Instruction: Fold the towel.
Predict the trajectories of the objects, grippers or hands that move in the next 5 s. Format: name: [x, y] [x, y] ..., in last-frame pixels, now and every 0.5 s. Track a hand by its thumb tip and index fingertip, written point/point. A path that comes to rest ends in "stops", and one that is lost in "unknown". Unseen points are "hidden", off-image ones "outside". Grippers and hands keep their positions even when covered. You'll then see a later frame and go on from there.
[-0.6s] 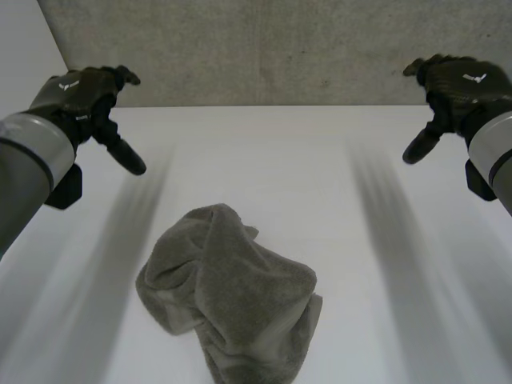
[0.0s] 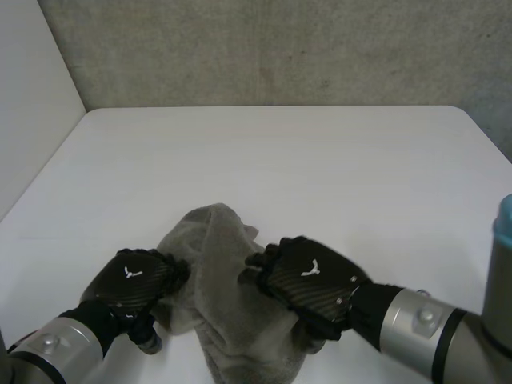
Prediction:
gray towel: [234, 292] [259, 277] [284, 262] [304, 250] [303, 250] [303, 248] [306, 238] [305, 222] [292, 185] [279, 147] [272, 164]
left robot hand: [154, 348]/[185, 272] [163, 319]/[191, 253] [171, 289]/[197, 233] [178, 271]/[202, 223] [181, 297]/[206, 248] [181, 308]/[205, 260] [164, 261]/[181, 222] [150, 219]/[161, 189] [148, 197]/[155, 172] [146, 174]/[148, 155] [140, 197]/[144, 177]
right robot hand: [310, 346]/[242, 278] [343, 305]/[287, 238] [375, 264]/[332, 197] [401, 243]/[369, 177] [402, 302]/[368, 239] [406, 337]/[372, 280] [418, 277]/[394, 238] [424, 224]/[408, 200] [407, 202]/[387, 177] [389, 180]/[367, 155] [381, 212]/[357, 178]

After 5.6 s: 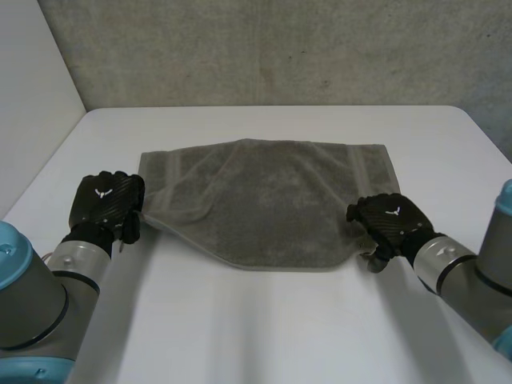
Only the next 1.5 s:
right robot hand: [374, 267]/[350, 218] [370, 252]/[353, 209] [376, 240]/[361, 205] [368, 245]/[353, 210]

